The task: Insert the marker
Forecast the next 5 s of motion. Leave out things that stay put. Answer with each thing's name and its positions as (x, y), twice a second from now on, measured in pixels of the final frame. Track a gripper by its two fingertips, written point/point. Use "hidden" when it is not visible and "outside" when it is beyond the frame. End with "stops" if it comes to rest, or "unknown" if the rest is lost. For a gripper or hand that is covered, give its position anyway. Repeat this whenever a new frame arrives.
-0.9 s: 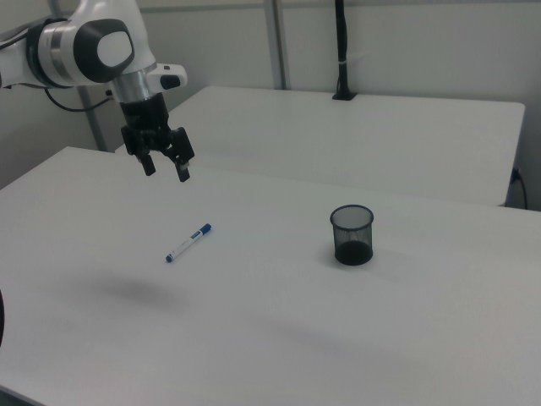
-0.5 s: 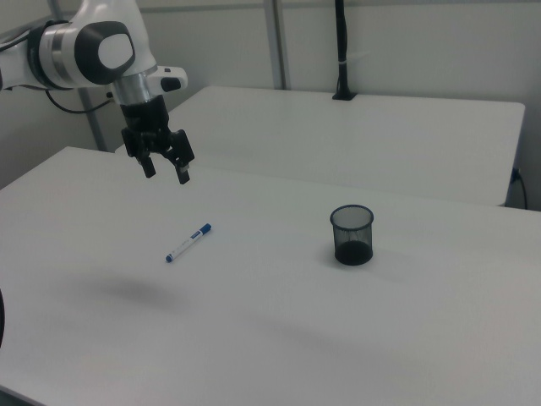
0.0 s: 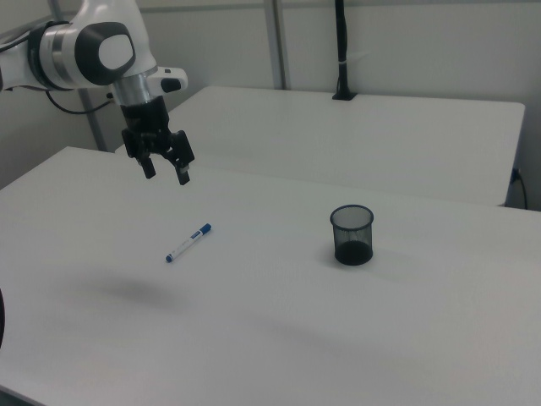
blue and white marker: (188, 243) (188, 243) (188, 243) (188, 243) (188, 243) (190, 243) (227, 217) (277, 182) (323, 169) (360, 186) (357, 209)
gripper: (185, 182)/(154, 177) (185, 188)/(154, 182) (181, 206)/(152, 201) (202, 226)/(184, 220) (209, 234)/(198, 231) (208, 235)/(201, 232) (224, 226)/(219, 224) (283, 173)/(278, 170) (350, 148)/(345, 145) (378, 168)/(372, 165) (383, 178)/(363, 168)

